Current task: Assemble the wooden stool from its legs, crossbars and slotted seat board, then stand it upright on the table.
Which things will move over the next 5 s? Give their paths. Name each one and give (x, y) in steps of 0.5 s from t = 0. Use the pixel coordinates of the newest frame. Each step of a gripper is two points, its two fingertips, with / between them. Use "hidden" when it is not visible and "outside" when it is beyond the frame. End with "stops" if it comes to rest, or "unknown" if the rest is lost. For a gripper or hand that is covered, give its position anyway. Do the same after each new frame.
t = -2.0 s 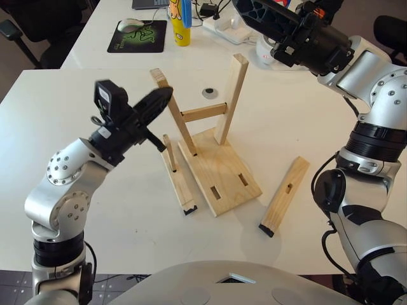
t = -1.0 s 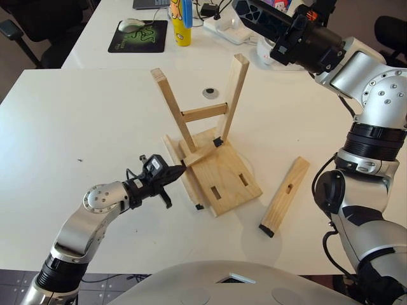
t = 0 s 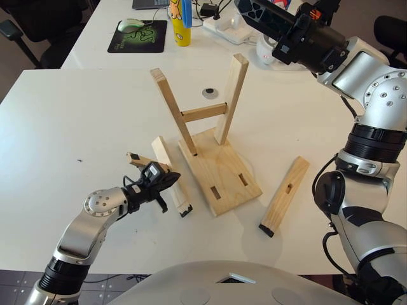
wooden leg with crossbar: (167, 174) (172, 174) (178, 174) stops
left gripper: (179, 173)/(181, 175) (180, 176)/(182, 178) (182, 179)/(184, 181) (183, 143)/(185, 146) (189, 95)/(191, 97) (207, 58)/(210, 61) (199, 81)/(201, 84) (206, 83)/(209, 85) (206, 64)/(209, 66) (202, 42)/(205, 44) (197, 32)/(201, 34)

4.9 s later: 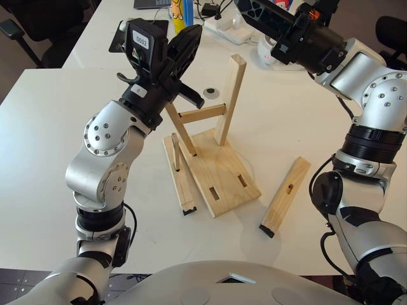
wooden stool seat with two legs: (212, 147) (212, 147) (211, 147) (212, 146) (223, 145) (238, 145) stops
wooden leg with crossbar: (179, 173) (179, 173) (179, 173) (179, 173) (179, 173) (179, 173) (179, 173) (179, 173) (173, 165) (166, 155) (167, 155)
left gripper: (198, 24)/(202, 27) (197, 66)/(200, 68) (202, 70)/(205, 73) (200, 52)/(204, 54) (189, 74)/(192, 76) (171, 36)/(174, 37) (175, 130)/(178, 132) (188, 191)/(190, 193) (169, 175)/(174, 178) (142, 146)/(152, 149) (155, 160)/(177, 166)
right gripper: (233, 0)/(236, 0) (233, 0)/(236, 0) (233, 0)/(236, 0) (233, 0)/(235, 0) (231, 0)/(234, 0) (231, 0)/(234, 0) (241, 7)/(243, 5) (242, 16)/(244, 14) (242, 18)/(244, 16) (242, 18)/(244, 16) (246, 24)/(249, 21)

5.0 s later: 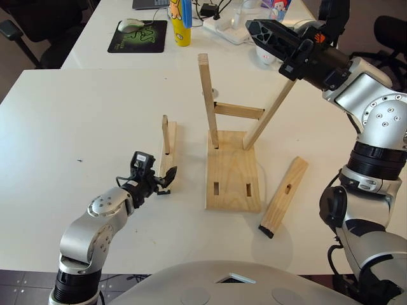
wooden leg with crossbar: (167, 155) (162, 154) (161, 102) (161, 51) (172, 13) (228, 33) (249, 41) (247, 43) (245, 51) (248, 104) (243, 142)
left gripper: (155, 160)/(177, 166) (153, 170)/(168, 174) (149, 112)/(169, 117) (146, 55)/(170, 60) (154, 16)/(180, 23) (207, 55)/(227, 68) (230, 81)/(246, 97) (233, 92)/(247, 109) (218, 84)/(234, 102) (190, 111)/(206, 127) (171, 93)/(176, 110)
right gripper: (246, 24)/(249, 21) (256, 15)/(266, 13) (274, 29)/(281, 27) (291, 43)/(297, 40) (303, 50)/(304, 50) (294, 27)/(280, 41) (305, 7)/(280, 26) (303, 0)/(287, 17) (289, 10)/(284, 25) (261, 100)/(271, 90) (247, 149)/(259, 133)

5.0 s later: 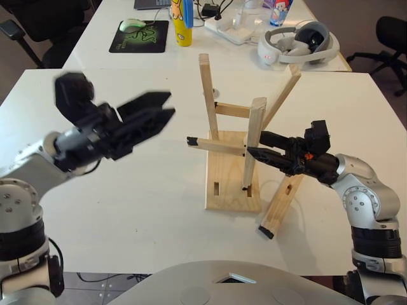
wooden leg with crossbar: (243, 142) (242, 147) (248, 149) (252, 151) (253, 155) (260, 160) (277, 168) (286, 170) stops
left gripper: (171, 93)/(176, 110) (216, 118)/(226, 139) (247, 117)/(257, 143) (272, 116)/(283, 147) (275, 111)/(287, 143) (263, 88)/(278, 119) (231, 48)/(249, 74) (201, 43)/(221, 64) (186, 41)/(209, 59) (176, 39)/(201, 56) (177, 40)/(202, 57)
right gripper: (247, 149)/(259, 133) (245, 152)/(257, 136) (252, 157)/(264, 137) (258, 161)/(270, 138) (258, 165)/(270, 140) (263, 172)/(271, 148) (276, 181)/(274, 159) (291, 182)/(287, 158) (300, 182)/(292, 158) (307, 183)/(294, 158) (304, 185)/(292, 163)

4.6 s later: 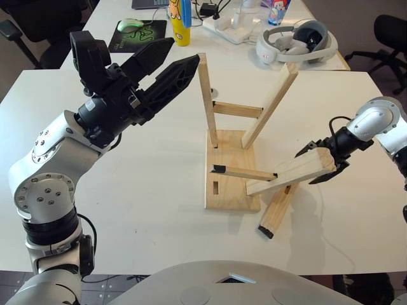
slotted wooden leg: (284, 196) (284, 196) (283, 196) hidden hidden (194, 61) (196, 79) (192, 84) (189, 84) (181, 80) (169, 75)
left gripper: (174, 39)/(200, 55) (177, 40)/(202, 57) (180, 42)/(205, 58) (177, 39)/(203, 56) (174, 37)/(200, 53) outside (151, 43)/(159, 41) (176, 55)/(186, 52) (191, 65)/(203, 63) (187, 63)/(199, 60) (173, 55)/(184, 51)
right gripper: (308, 184)/(294, 158) (303, 185)/(292, 164) (298, 186)/(289, 170) outside outside outside (193, 0)/(200, 9) (182, 17)/(193, 26) (177, 20)/(189, 30) (184, 13)/(192, 23) (197, 5)/(198, 16)

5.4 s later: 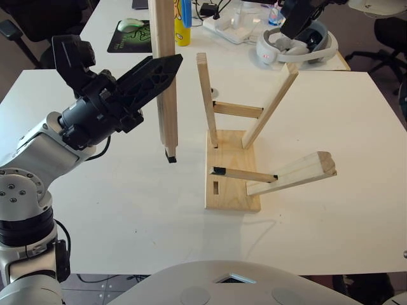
slotted wooden leg: (165, 74) (176, 75) (184, 78) (179, 75) (173, 73) (163, 76) (149, 83) (158, 99) (169, 87) (189, 17) hidden
left gripper: (163, 55)/(182, 55) (168, 62)/(194, 70) (176, 67)/(205, 81) (170, 69)/(199, 80) (164, 70)/(193, 80) (156, 78)/(183, 87) (145, 90)/(170, 98) (154, 108)/(178, 116) (165, 98)/(191, 104) outside outside
right gripper: (232, 0)/(229, 0) outside outside outside outside outside outside outside (293, 71)/(296, 69) outside (184, 0)/(188, 0)

